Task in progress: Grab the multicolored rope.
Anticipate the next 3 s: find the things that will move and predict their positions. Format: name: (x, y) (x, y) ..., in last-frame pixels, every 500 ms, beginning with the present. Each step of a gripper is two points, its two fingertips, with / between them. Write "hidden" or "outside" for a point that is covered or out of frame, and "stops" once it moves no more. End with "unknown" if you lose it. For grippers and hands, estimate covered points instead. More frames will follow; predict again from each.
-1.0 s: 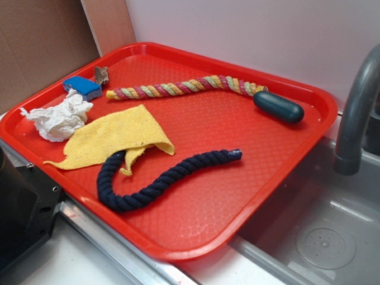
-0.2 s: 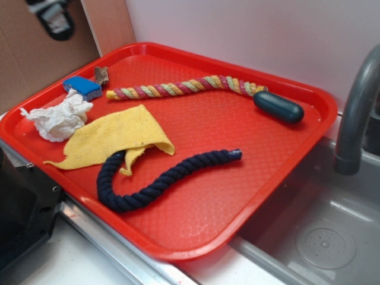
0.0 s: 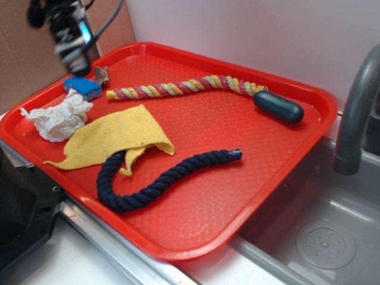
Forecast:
robot's right gripper: (88, 56)/(91, 78) (115, 96)/(115, 122) (116, 96)/(115, 122) (129, 85)/(130, 110) (170, 82)/(172, 104) (185, 82)/(187, 100) (146, 66)/(146, 75)

